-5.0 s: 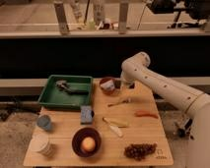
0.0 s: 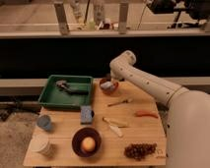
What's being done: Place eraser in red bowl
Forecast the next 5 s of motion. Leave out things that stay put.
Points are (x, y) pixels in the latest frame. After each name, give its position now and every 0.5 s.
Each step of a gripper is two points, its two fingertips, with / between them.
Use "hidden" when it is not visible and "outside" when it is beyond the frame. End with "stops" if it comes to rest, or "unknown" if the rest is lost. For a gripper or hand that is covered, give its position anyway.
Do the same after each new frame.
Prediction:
black eraser: (115, 78) (115, 77) (114, 77) (114, 76) (114, 76) (113, 75) (113, 75) (113, 74) stops
robot gripper: (114, 81)/(116, 76) (113, 81)/(116, 76) (113, 80)/(115, 75) (113, 80)/(115, 75) (112, 79)/(114, 74) (112, 79)/(114, 73) (111, 78)/(114, 73) (111, 78)/(113, 73) stops

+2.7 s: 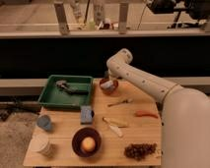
black eraser: (113, 75) (113, 75) (112, 74) (112, 74) (111, 74) (111, 73) (111, 73) (111, 72) stops
robot gripper: (112, 78)/(114, 73) (111, 78)/(114, 73) (111, 78)/(113, 73) (110, 77)/(113, 72) (110, 77)/(112, 72) (110, 76)/(112, 71) (110, 76)/(112, 71) (109, 76)/(112, 71) stops

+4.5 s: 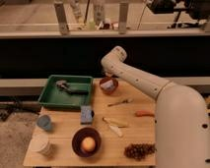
black eraser: (110, 72) (110, 71) (110, 72) (110, 72) (109, 85) stops
robot gripper: (109, 75)/(111, 70) (109, 75)/(111, 70) (109, 75)/(111, 70) (109, 75)/(111, 70) (108, 82)/(110, 80) (107, 83)/(109, 80) stops

